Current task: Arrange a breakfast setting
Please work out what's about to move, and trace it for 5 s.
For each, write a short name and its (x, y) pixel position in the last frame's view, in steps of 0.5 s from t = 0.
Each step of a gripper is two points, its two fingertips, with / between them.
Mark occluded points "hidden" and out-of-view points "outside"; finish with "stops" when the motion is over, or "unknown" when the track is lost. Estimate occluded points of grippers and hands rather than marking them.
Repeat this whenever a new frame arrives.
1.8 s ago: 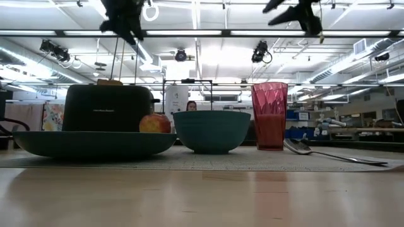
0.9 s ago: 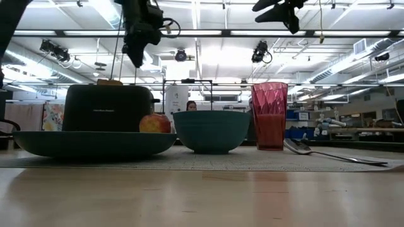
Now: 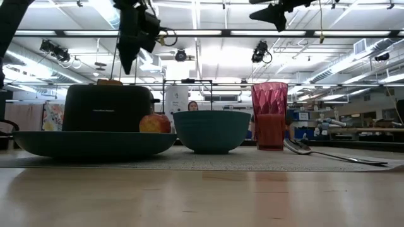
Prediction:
slice of toast: (110, 93) (109, 93) (108, 92) (108, 80) (105, 44) (105, 24) (104, 50) (102, 96) (101, 123) hidden hidden
robot's left gripper: (128, 75)/(128, 74) (113, 88)/(112, 86) (110, 87)/(109, 87) (110, 76)/(109, 76) (100, 40)/(100, 40) (102, 4)/(102, 2) (109, 49)/(108, 47) (105, 108)/(104, 106) (108, 124)/(106, 112) (92, 27)/(89, 4) outside
robot's right gripper: outside/(250, 14) outside/(249, 11) outside/(249, 11) outside/(249, 10) outside/(249, 14) outside/(236, 3) outside outside outside/(186, 7) outside/(190, 15) (183, 16)/(193, 29)

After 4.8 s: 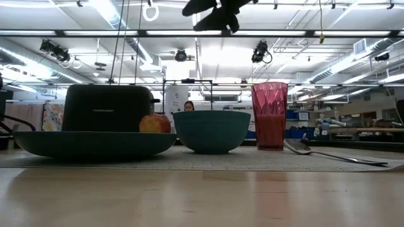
green plate: (95, 144) (95, 144) (95, 144) (95, 144) (95, 144) (98, 144) (101, 144) stops
yellow cereal box: hidden hidden hidden hidden hidden hidden (8, 60) (14, 60) (37, 45) (59, 34) (76, 21)
robot's right gripper: (183, 12)/(194, 27) (185, 18)/(190, 30) (190, 33)/(193, 43) (194, 41)/(195, 51) (194, 42)/(197, 54) outside/(184, 12) outside outside outside/(42, 49) outside/(16, 24) outside

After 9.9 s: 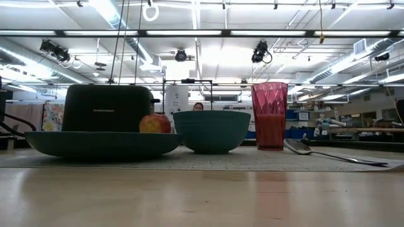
yellow cereal box: hidden hidden hidden hidden hidden (320, 3) (310, 15) (300, 26) (290, 38) (280, 52) (272, 49)
robot's right gripper: outside outside outside outside outside outside outside outside (339, 8)/(329, 21) (325, 14)/(316, 24) (319, 10)/(309, 18)

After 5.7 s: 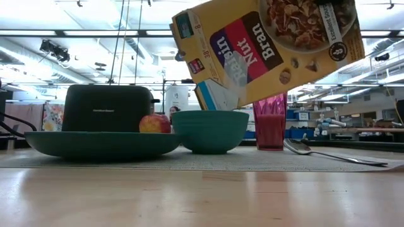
yellow cereal box: (268, 43) (261, 42) (259, 43) (258, 45) (258, 46) (260, 49) (257, 45) (262, 43) (266, 43) (272, 35) (281, 32)
robot's right gripper: outside/(306, 6) outside outside outside outside outside outside outside outside outside outside

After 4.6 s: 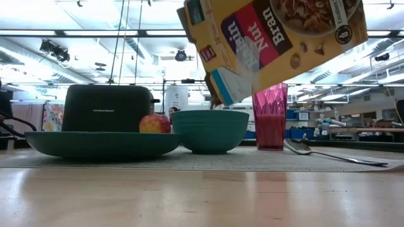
yellow cereal box: (273, 33) (283, 31) (297, 17) (327, 7) (350, 2) hidden hidden hidden hidden hidden hidden
robot's right gripper: outside outside outside/(336, 4) outside outside outside outside outside outside outside outside

